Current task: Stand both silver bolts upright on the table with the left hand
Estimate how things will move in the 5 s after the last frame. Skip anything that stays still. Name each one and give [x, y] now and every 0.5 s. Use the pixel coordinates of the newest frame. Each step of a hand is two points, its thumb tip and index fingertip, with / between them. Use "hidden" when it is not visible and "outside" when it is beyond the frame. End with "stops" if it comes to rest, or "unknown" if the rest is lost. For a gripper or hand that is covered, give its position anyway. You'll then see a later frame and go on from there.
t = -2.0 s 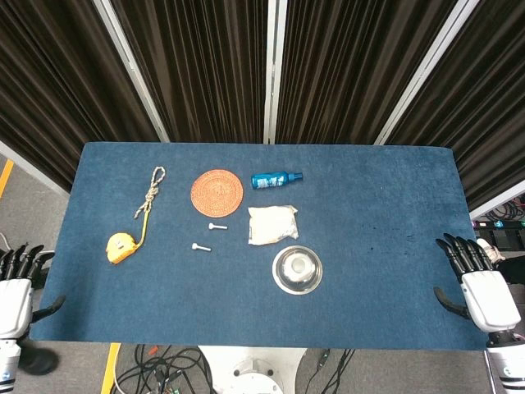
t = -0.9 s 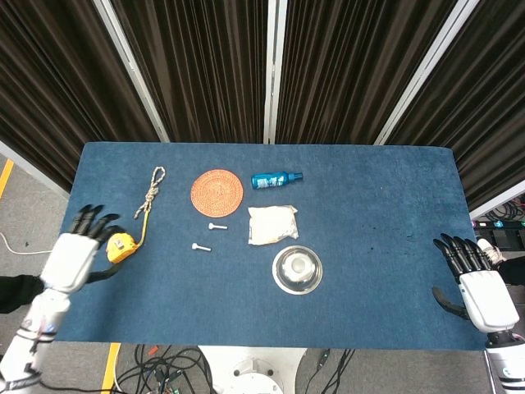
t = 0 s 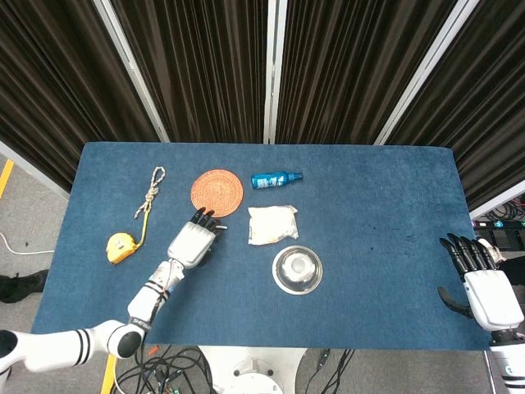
silver bolt: hidden hidden hidden [200, 245] [189, 235] [182, 224] [178, 221] [177, 223] hidden [177, 223] [177, 223]
left robot hand: [210, 249]/[218, 233] [207, 249]/[213, 232] [205, 249]/[210, 236] [204, 248]/[206, 237] [192, 238]/[193, 230] [184, 227]/[183, 219] [179, 224]/[178, 216] [180, 224]/[182, 209] [200, 221]/[205, 203] [218, 229]/[226, 206] [219, 231]/[226, 210]

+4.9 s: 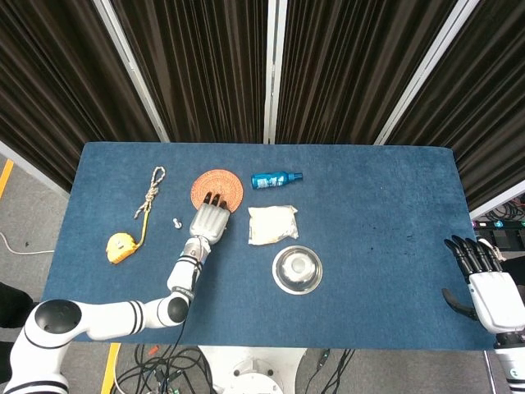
left robot hand: [218, 231]/[226, 210] [221, 231]/[228, 211] [221, 231]/[228, 213] [219, 231]/[227, 214] [221, 231]/[226, 221] [225, 235]/[226, 227] [227, 237]/[228, 229] [229, 237]/[229, 221] [229, 236]/[228, 221] [226, 234]/[225, 225] [210, 227]/[211, 210]

